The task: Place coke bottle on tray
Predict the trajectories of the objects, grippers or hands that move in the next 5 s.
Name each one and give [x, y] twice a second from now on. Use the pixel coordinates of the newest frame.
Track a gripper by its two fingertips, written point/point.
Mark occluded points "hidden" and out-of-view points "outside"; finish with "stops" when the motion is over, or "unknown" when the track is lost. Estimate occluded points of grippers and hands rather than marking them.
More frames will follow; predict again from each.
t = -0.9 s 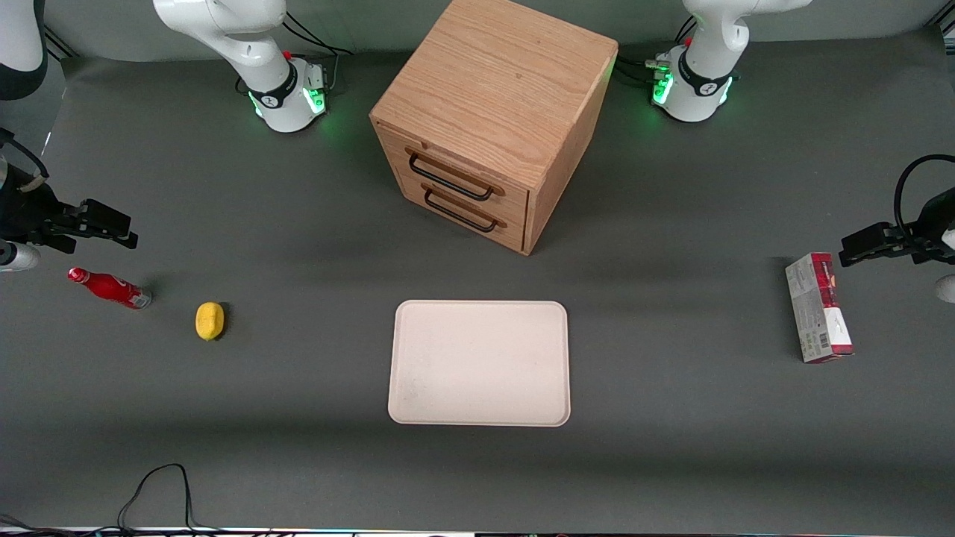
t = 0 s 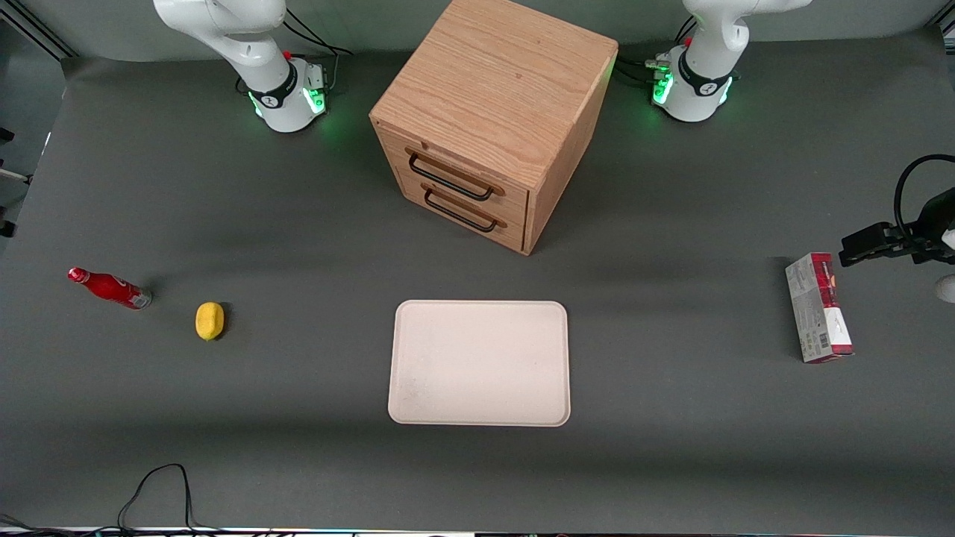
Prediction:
red coke bottle: [112, 288] [112, 288] [112, 288] [112, 288] [112, 288] [112, 288] [112, 288] [110, 289] [79, 289] [8, 252] [64, 263]
gripper: outside/[17, 234] outside outside/[21, 235] [21, 258]/[66, 254] [47, 276]/[89, 270] [60, 285]/[102, 278] [71, 286]/[101, 281] [81, 286]/[95, 283] [43, 289]/[57, 285] outside outside/[11, 246]

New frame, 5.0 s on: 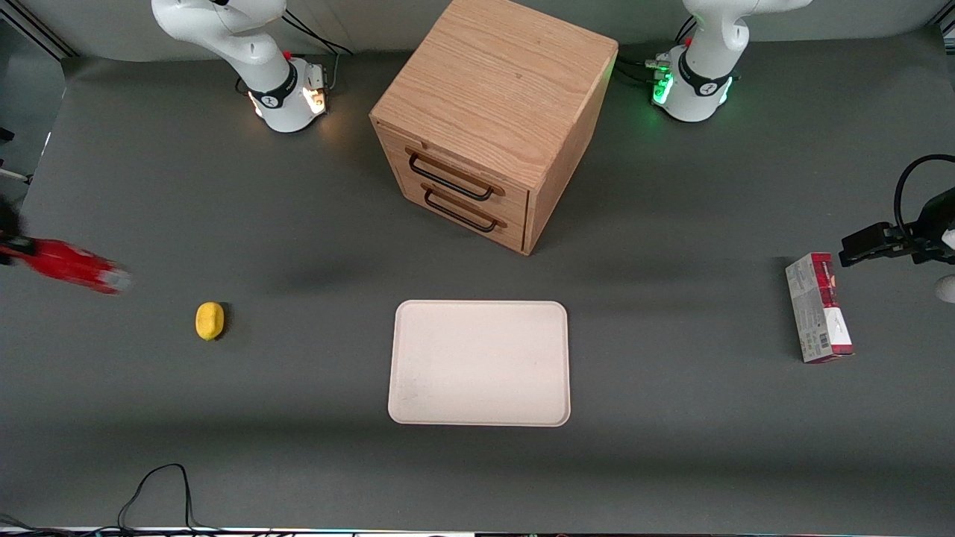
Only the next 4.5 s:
red coke bottle: [69, 264] [255, 282] [366, 303] [395, 347] [403, 372] stops
gripper: [9, 257]/[31, 249] [248, 284]/[267, 275] [368, 282]/[386, 273] [372, 347]/[388, 340] [395, 374]/[409, 367] [389, 379]/[418, 365] [350, 355]/[403, 332] [236, 280]/[297, 262] [118, 253]/[173, 247] [86, 248]/[140, 245]

